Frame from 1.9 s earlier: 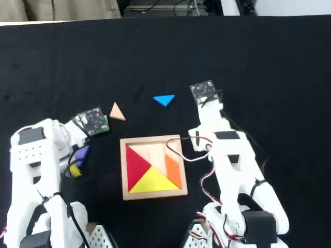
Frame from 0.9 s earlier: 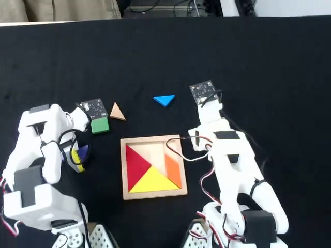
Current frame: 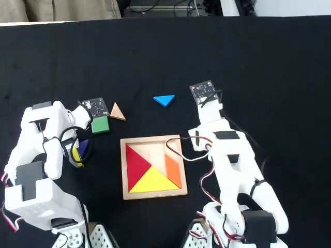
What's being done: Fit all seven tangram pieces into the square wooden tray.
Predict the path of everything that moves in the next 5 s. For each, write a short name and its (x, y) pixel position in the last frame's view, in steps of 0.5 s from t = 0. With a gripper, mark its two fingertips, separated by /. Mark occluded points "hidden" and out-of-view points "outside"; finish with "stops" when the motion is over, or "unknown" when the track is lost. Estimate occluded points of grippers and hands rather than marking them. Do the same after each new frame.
purple triangle: (81, 148) (81, 148) (81, 146) (85, 144) (91, 143) (97, 141) hidden (147, 138) hidden hidden (167, 147)
left gripper: (80, 161)/(71, 144) (80, 161)/(72, 145) (80, 158)/(74, 144) (83, 157)/(78, 143) (89, 156)/(84, 141) (94, 154)/(90, 139) (131, 143)/(122, 136) (166, 138)/(149, 143) (175, 144)/(159, 150) (175, 142)/(159, 151) (174, 140)/(160, 151)
right gripper: (204, 145)/(210, 144) (202, 145)/(208, 144) (202, 145)/(208, 144) (202, 145)/(208, 144) (202, 145)/(208, 144) (202, 145)/(208, 144) (207, 145)/(213, 144) (218, 144)/(224, 143) (226, 143)/(232, 143) (229, 143)/(235, 143) (231, 143)/(237, 143)

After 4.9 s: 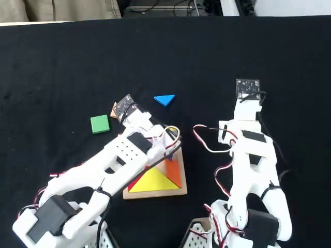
left gripper: (174, 140)/(160, 151) (174, 141)/(159, 152) (144, 138)/(130, 148) (106, 135)/(94, 143) (68, 131)/(57, 138) (64, 140)/(55, 146) (67, 149)/(59, 154) (67, 149)/(59, 154) (71, 148)/(63, 152) (91, 140)/(80, 141) (113, 122)/(103, 126)
right gripper: (231, 143)/(237, 143) (230, 143)/(236, 143) (219, 145)/(225, 144) (205, 147)/(211, 146) (192, 150)/(198, 147) (185, 150)/(191, 148) (181, 151)/(187, 148) (182, 151)/(188, 149) (181, 151)/(186, 149) (189, 149)/(195, 146) (191, 148)/(197, 146)

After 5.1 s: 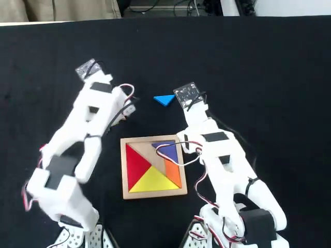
small tan triangle: (117, 113) (117, 113) (114, 114) (113, 116) (112, 117) stops
green square: (100, 124) (100, 124) (94, 126) (92, 127) (90, 127) (90, 128) (90, 128) (90, 129) stops
left gripper: (117, 118)/(108, 123) (113, 120)/(103, 126) (104, 118)/(97, 123) (103, 118)/(95, 123) (103, 123)/(94, 127) (103, 126)/(93, 130) (102, 123)/(92, 128) (101, 118)/(91, 124) (101, 121)/(91, 126) (101, 123)/(91, 128) (104, 121)/(95, 125)

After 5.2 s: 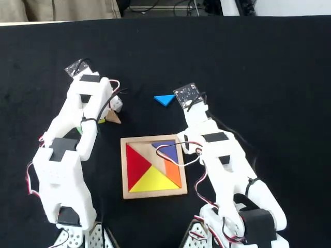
small tan triangle: (112, 117) (162, 113) (172, 112) (172, 112) (172, 112) (172, 112) hidden hidden hidden hidden (170, 109)
small blue triangle: (164, 100) (171, 94) (172, 93) (172, 93) (172, 93) (172, 93) hidden (172, 93) hidden hidden (172, 93)
left gripper: (105, 119)/(97, 123) (111, 123)/(104, 126) (120, 118)/(112, 119) (98, 125)/(89, 126) (83, 144)/(75, 145) (71, 164)/(64, 166) stops
right gripper: (191, 148)/(197, 146) (191, 148)/(197, 146) (207, 145)/(213, 144) (204, 145)/(210, 143) (195, 128)/(201, 126) (185, 107)/(192, 104) (155, 112)/(163, 107) (160, 112)/(169, 107) (168, 115)/(176, 109) (177, 118)/(184, 112) (185, 111)/(192, 106)

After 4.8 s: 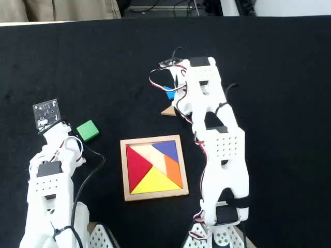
small tan triangle: (171, 111) (170, 107) (154, 110) hidden hidden hidden hidden hidden hidden (139, 109) (139, 109)
right gripper: (186, 114)/(193, 109) (184, 106)/(192, 102) (162, 101)/(171, 96) (151, 108)/(164, 104) (145, 108)/(161, 107) (144, 107)/(161, 106) (144, 107)/(159, 106) (143, 111)/(156, 109) (144, 111)/(157, 109) (145, 110)/(158, 107) (145, 109)/(158, 104)

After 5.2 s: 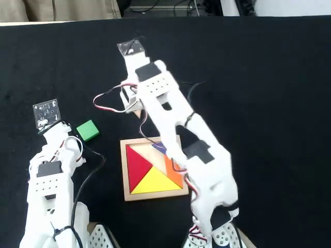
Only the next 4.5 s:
right gripper: (144, 109)/(157, 104) (128, 111)/(145, 107) (130, 108)/(148, 106) (132, 107)/(150, 106) (133, 108)/(150, 107) (133, 108)/(150, 107) (133, 108)/(150, 107) (135, 108)/(152, 107) (138, 108)/(154, 106) (140, 106)/(156, 104)

